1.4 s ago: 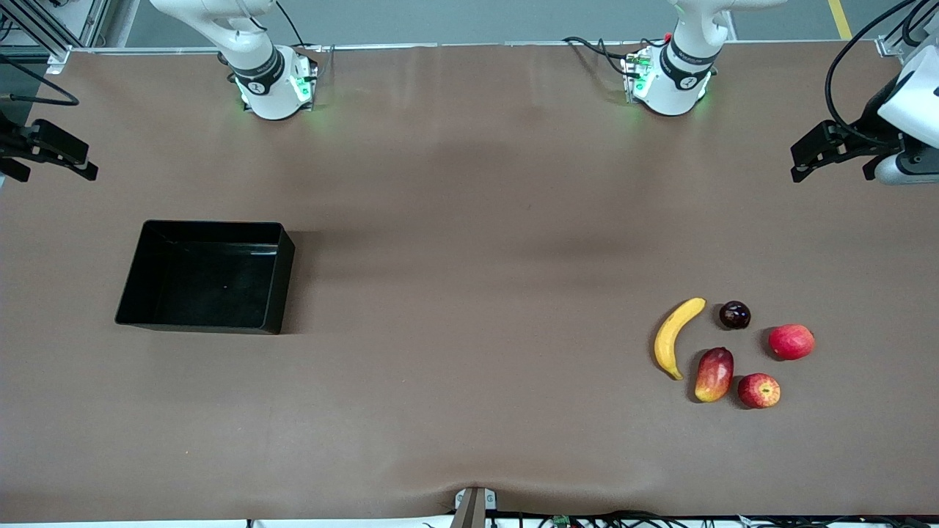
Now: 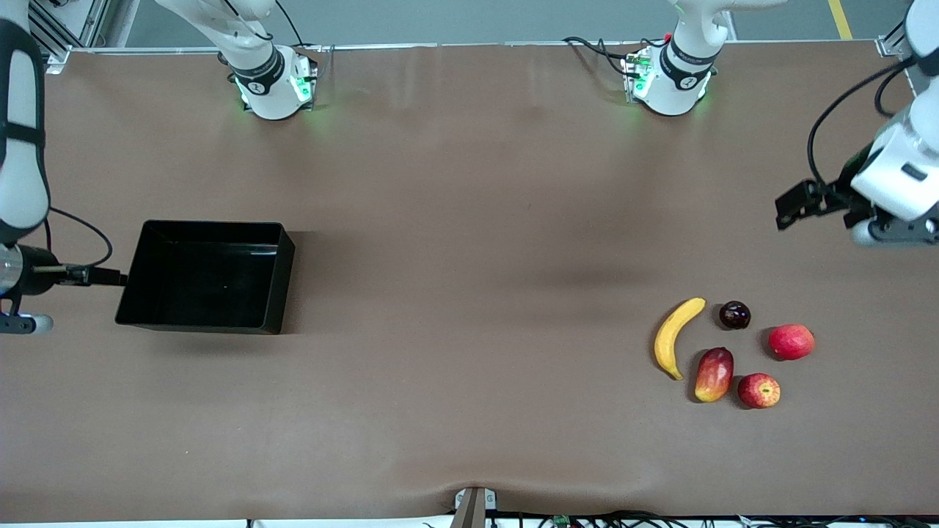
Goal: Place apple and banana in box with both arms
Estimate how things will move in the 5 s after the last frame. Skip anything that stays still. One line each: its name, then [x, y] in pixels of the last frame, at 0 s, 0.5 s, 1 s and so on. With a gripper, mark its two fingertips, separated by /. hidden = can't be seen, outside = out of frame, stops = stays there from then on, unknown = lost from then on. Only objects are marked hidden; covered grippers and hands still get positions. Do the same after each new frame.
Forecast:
black box: [205, 276] [205, 276] [205, 276] [208, 275] [216, 275] [287, 280] [358, 285] [420, 284] [472, 277] [492, 277] [493, 279]
red-yellow apple: [759, 390] [759, 390] [759, 390] [759, 390] [759, 390] [769, 394] [779, 397] [770, 374] [744, 325] [699, 282] [642, 262]
robot's left gripper: [780, 226]/[842, 224] [759, 305]/[816, 306] [769, 360]/[822, 368] [760, 387]/[810, 399] [747, 386]/[793, 401] [744, 385]/[784, 397] [758, 396]/[790, 406] [771, 371]/[807, 383] [729, 316]/[765, 327] [683, 271]/[718, 280] [626, 251]/[658, 261]
robot's right gripper: [76, 278]/[122, 280] [92, 293]/[133, 293] [113, 282]/[134, 282] [131, 280]/[133, 280] [131, 281]/[134, 281] [190, 290]/[192, 290] [269, 289]/[271, 289] [353, 279]/[356, 279] [398, 277]/[401, 278] [418, 276]/[423, 277] [358, 282]/[394, 285]

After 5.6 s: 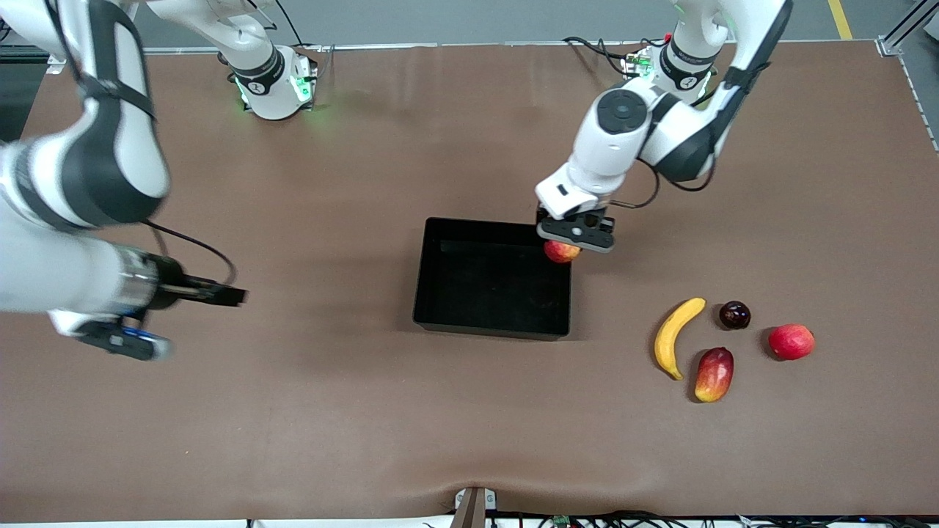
red-yellow apple: [562, 246] [545, 256] [528, 265] stops
yellow banana: [673, 336] [673, 336] [673, 336] [673, 336] [673, 336] [673, 336] [673, 336] [673, 336] [670, 338] [623, 324] [556, 301]
robot's left gripper: [547, 239]/[577, 247] [520, 256]/[548, 262] [511, 262]/[538, 266] [506, 261]/[540, 265] [517, 277]/[560, 277] [580, 310]/[628, 311] [641, 324]/[684, 339] [649, 320]/[686, 339] [658, 326]/[671, 334] [628, 324]/[643, 332] [538, 289]/[554, 296]
robot's right gripper: [197, 283]/[243, 295] [100, 244]/[153, 255] [22, 197]/[82, 202] [40, 162]/[96, 165] [30, 161]/[91, 165] stops

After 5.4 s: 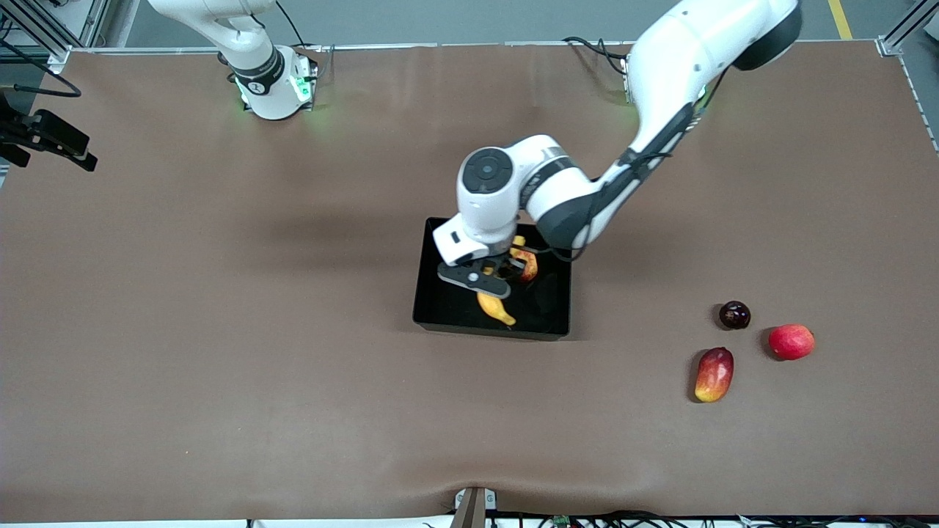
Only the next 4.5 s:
yellow banana: [497, 282] [487, 282] [477, 283] stops
robot's left gripper: [481, 274]/[497, 279] [462, 275]/[477, 279] [459, 279]/[473, 283] [453, 278]/[478, 286] [467, 289]/[510, 294] [564, 306]/[618, 299] [669, 297]/[728, 285] [693, 264]/[755, 255] [766, 209]/[832, 205] [798, 177]/[863, 174]

